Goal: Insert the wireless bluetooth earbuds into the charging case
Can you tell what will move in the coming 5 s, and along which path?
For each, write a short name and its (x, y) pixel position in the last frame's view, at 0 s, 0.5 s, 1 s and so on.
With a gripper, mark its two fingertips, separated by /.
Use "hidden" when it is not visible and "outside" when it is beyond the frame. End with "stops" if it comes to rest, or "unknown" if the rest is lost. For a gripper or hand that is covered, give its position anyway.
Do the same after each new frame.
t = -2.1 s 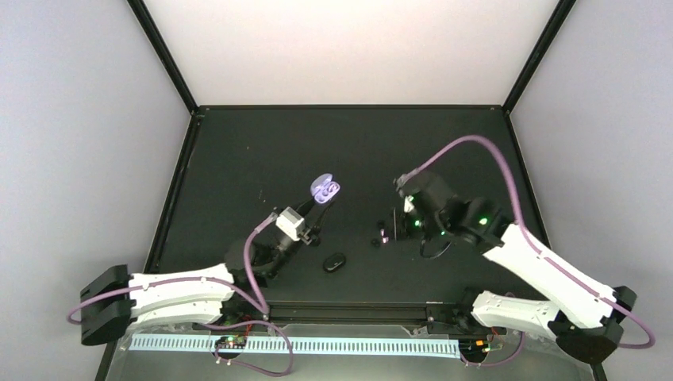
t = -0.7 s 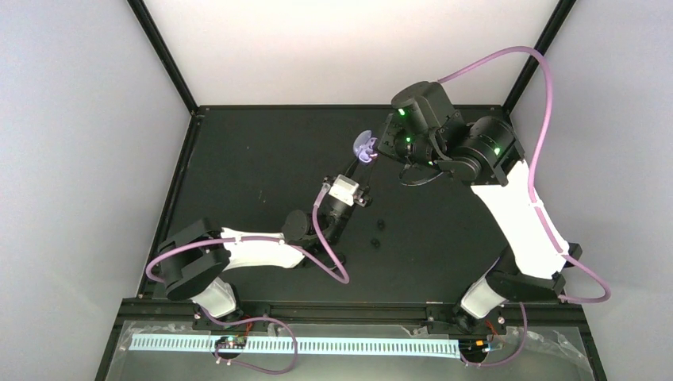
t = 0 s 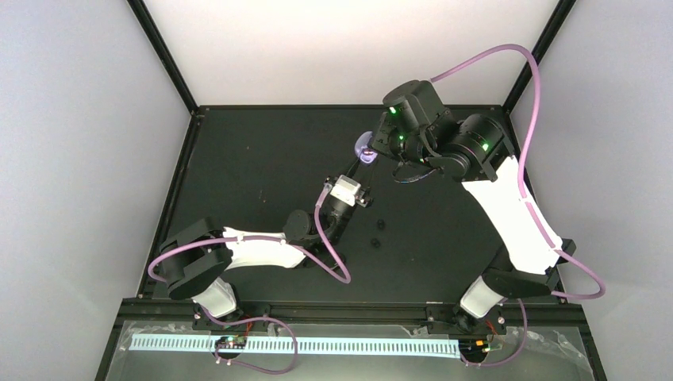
lavender charging case: (366, 147) (367, 148) (367, 148) (369, 149) (369, 149) (369, 150) (369, 152) (369, 153) (368, 157) (344, 174) (349, 213)
purple earbud: (369, 152) (370, 152) (371, 152) (372, 153) (373, 155) (375, 155) (375, 157) (375, 157) (375, 157) (353, 173) (357, 215)
left gripper: (359, 157)/(372, 162) (359, 158)/(373, 163) (359, 158)/(373, 163) (360, 159)/(375, 164) (361, 159)/(375, 164) (361, 159)/(375, 164) (361, 161)/(375, 166) (360, 161)/(375, 167) (358, 164)/(373, 171) (336, 181)/(352, 188) (342, 215)/(353, 227)
right gripper: (370, 146)/(371, 153) (370, 146)/(371, 153) (371, 147)/(372, 153) (371, 148)/(373, 154) (373, 150)/(375, 157) (371, 151)/(374, 157) (368, 153)/(373, 160) (371, 153)/(376, 159) (389, 149)/(392, 156) (419, 165)/(421, 174) (391, 176)/(384, 206)

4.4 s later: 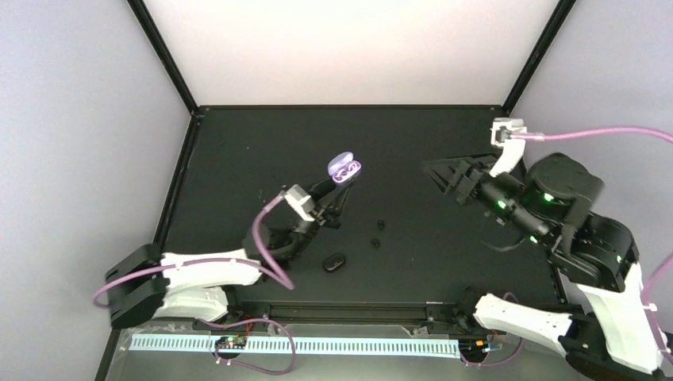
lavender charging case: (344, 168) (348, 207) (353, 239) (354, 245) (354, 249) (355, 250) (355, 251) (355, 251) (355, 251) (352, 249) (347, 241)
purple earbud: (352, 167) (356, 209) (360, 244) (360, 250) hidden hidden hidden hidden hidden hidden hidden
left gripper: (335, 177)/(352, 183) (341, 210)/(353, 221) (346, 238)/(353, 253) (347, 243)/(353, 259) (347, 246)/(354, 264) (348, 247)/(354, 265) (348, 247)/(354, 265) (348, 247)/(354, 265) (348, 247)/(354, 265) (345, 246)/(351, 264) (341, 240)/(348, 257)
right gripper: (423, 163)/(426, 169) (395, 175)/(389, 202) (374, 189)/(362, 225) (368, 223)/(366, 244) (358, 248)/(360, 260) (352, 249)/(354, 259) (351, 250)/(353, 257) (349, 250)/(352, 255) (349, 249)/(352, 255) (345, 247)/(348, 252) (339, 242)/(342, 247)

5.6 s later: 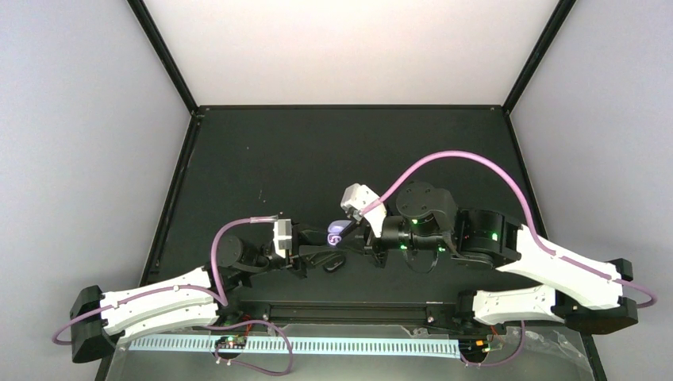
lavender charging case: (343, 235) (342, 237) (340, 240) (339, 222) (320, 193) (318, 179) (314, 186) stops
left gripper: (335, 234)/(343, 249) (334, 237)/(341, 252) (332, 239)/(340, 255) (331, 222)/(338, 233) (317, 187)/(323, 199) (317, 171)/(323, 184) (317, 170)/(322, 185) (290, 182)/(293, 193) (289, 202)/(288, 211) stops
right gripper: (341, 233)/(341, 243) (369, 199)/(362, 214) (360, 208)/(364, 219) (370, 210)/(374, 222) (378, 219)/(383, 232) (378, 224)/(385, 238) (372, 226)/(380, 241) (341, 250)/(348, 263) (328, 253)/(335, 267) (321, 262)/(328, 276) (317, 272)/(327, 286)

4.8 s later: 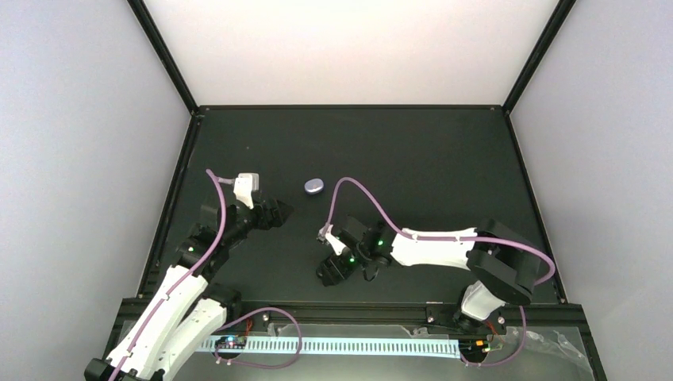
black charging case: hidden hidden hidden hidden hidden (344, 255) (353, 238) (352, 235) stops
left gripper: (291, 206)/(290, 214) (292, 207)/(290, 214) (292, 207)/(290, 215) (292, 207)/(290, 215) (292, 209)/(289, 217) (306, 218)/(304, 226) (335, 228)/(335, 235) (343, 226)/(343, 236) (351, 224)/(351, 237) stops
right gripper: (317, 272)/(326, 285) (317, 273)/(329, 287) (316, 274)/(333, 289) (313, 274)/(336, 289) (319, 271)/(344, 287) (335, 255)/(356, 273) (346, 237)/(360, 249) stops

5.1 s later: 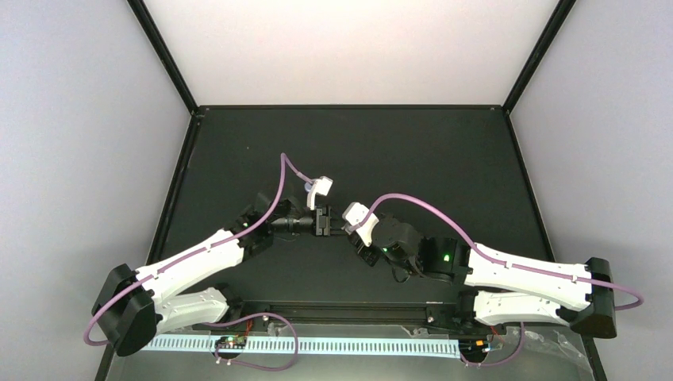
black charging case: (351, 232) (351, 229) (350, 222) (334, 221) (318, 225) (310, 227) stops
left gripper: (352, 221)/(352, 235) (351, 220)/(352, 233) (350, 216)/(354, 230) (332, 215)/(338, 231) (318, 220)/(322, 236) (310, 223)/(314, 238) stops
right gripper: (347, 235)/(360, 245) (348, 230)/(356, 246) (351, 218)/(345, 247) (359, 208)/(343, 246) (348, 205)/(331, 240) (338, 202)/(319, 236) (336, 196)/(317, 227) (347, 197)/(334, 223) (366, 207)/(363, 226) (383, 216)/(387, 228) (382, 216)/(385, 228)

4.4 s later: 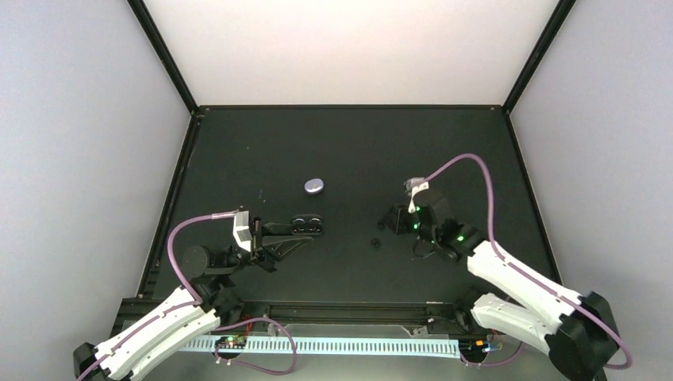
black charging case: (306, 225) (307, 226) (309, 226) (309, 226) (310, 226) (310, 226) (314, 229) (317, 236) (318, 241) stops
black earbud: (381, 224) (381, 224) (381, 224) (381, 224) (379, 223) (379, 221) (375, 201) (350, 239) (335, 243) (326, 244) (323, 245)
left gripper: (306, 224)/(312, 239) (307, 225)/(313, 239) (308, 225)/(314, 240) (308, 225)/(314, 240) (309, 225)/(315, 240) (309, 225)/(316, 240) (312, 228)/(317, 243) (315, 234)/(321, 250) (316, 239)/(321, 255) stops
right gripper: (383, 216)/(387, 228) (382, 216)/(385, 228) (382, 216)/(383, 228) (380, 217)/(381, 228) (377, 218)/(379, 227) (377, 217)/(379, 224) (374, 198)/(375, 203) (349, 237)/(350, 242) (334, 241)/(336, 246) (325, 242)/(328, 248) (322, 243)/(324, 248)

